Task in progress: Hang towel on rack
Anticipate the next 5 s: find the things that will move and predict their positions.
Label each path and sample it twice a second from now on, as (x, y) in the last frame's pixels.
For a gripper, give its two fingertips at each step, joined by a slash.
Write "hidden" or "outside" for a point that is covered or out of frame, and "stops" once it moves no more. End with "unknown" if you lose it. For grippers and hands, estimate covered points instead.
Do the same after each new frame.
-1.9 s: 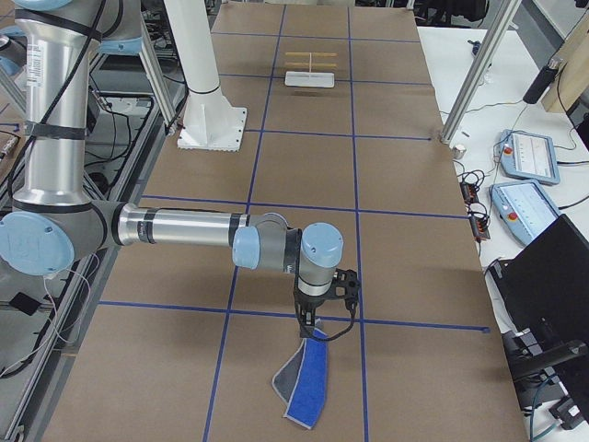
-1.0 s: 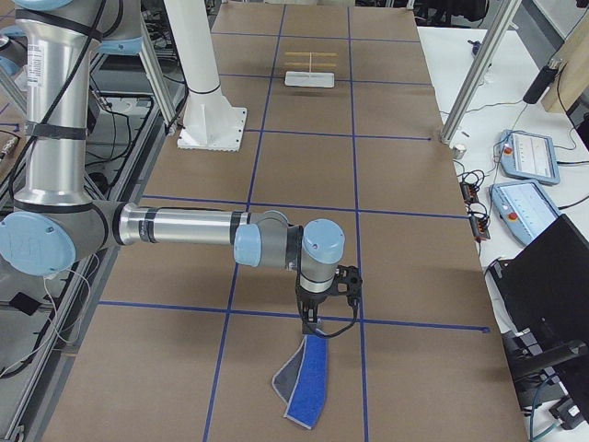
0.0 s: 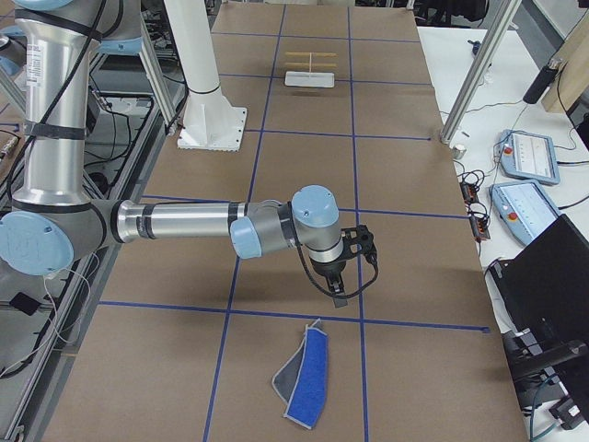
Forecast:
blue and grey towel: (304, 378) (304, 378) (304, 378) (304, 378) (304, 378) (304, 378) (305, 377) (307, 376) (313, 369) (334, 310) (356, 236)
robot's right gripper: (331, 272)/(341, 303) (323, 281)/(333, 311) (315, 302)/(326, 330) (315, 309)/(328, 335) (316, 320)/(331, 344) (314, 321)/(329, 344) (311, 325)/(324, 345) (316, 335)/(319, 339) (330, 329)/(331, 330) (360, 288)/(361, 289) (378, 204)/(378, 205)

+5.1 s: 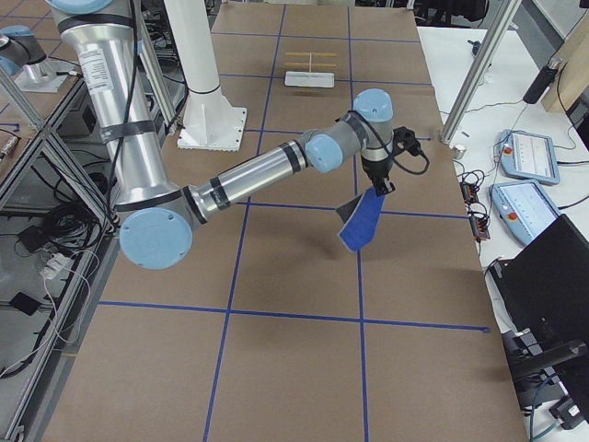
blue and grey towel: (361, 220) (347, 152) (336, 125) (325, 102) (319, 88) (321, 85) (324, 83) stops
robot's left gripper: outside outside (351, 8)/(357, 5) (345, 27)/(355, 23) (334, 50)/(345, 47) (330, 57)/(341, 54) (327, 61)/(338, 58) (323, 65)/(334, 61) (328, 67)/(332, 66) stops
robot's right gripper: (379, 185)/(380, 186) (361, 122)/(362, 123) (337, 92)/(338, 93) (320, 70)/(321, 71) (320, 61)/(321, 62) (322, 59)/(323, 60) (323, 56)/(324, 56) (325, 55)/(326, 55) (326, 55)/(326, 56) (326, 56)/(327, 57) (321, 53)/(331, 62)

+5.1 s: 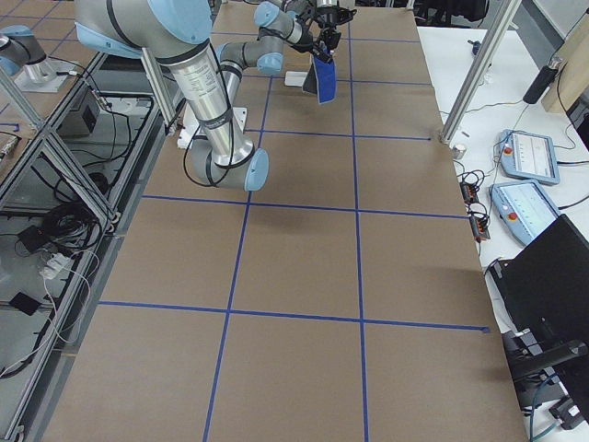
blue and grey towel: (322, 79) (323, 70) (324, 60) (324, 55) (323, 55) (323, 55) (326, 56) (327, 59) (328, 66) stops
robot's left gripper: (330, 62)/(330, 62) (333, 53)/(334, 53) (332, 51)/(332, 51) (326, 50)/(327, 50) (322, 46)/(322, 46) (328, 40)/(328, 40) (331, 42)/(331, 42) (332, 41)/(333, 42) (338, 31)/(337, 33) (347, 11)/(344, 17) outside
robot's right gripper: (322, 56)/(333, 66) (339, 79)/(352, 93) (354, 96)/(366, 113) (361, 110)/(371, 129) (364, 125)/(374, 144) (364, 127)/(374, 145) (364, 128)/(374, 146) (364, 128)/(374, 147) (370, 140)/(381, 158) (382, 177)/(394, 196) (370, 221)/(382, 244)

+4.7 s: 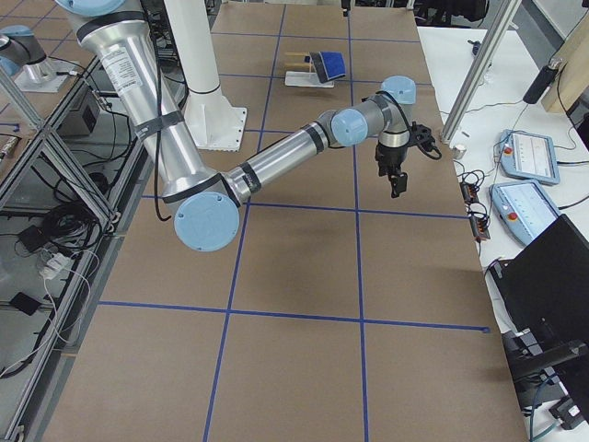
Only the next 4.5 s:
robot's left gripper: (347, 0)/(344, 8) outside outside outside stops
robot's right gripper: (380, 192)/(393, 213) (363, 235)/(374, 261) (341, 268)/(348, 297) (322, 281)/(326, 313) (309, 287)/(311, 319) (308, 286)/(309, 319) (308, 284)/(310, 316) (309, 279)/(311, 311) (309, 276)/(311, 308) (309, 273)/(311, 305)

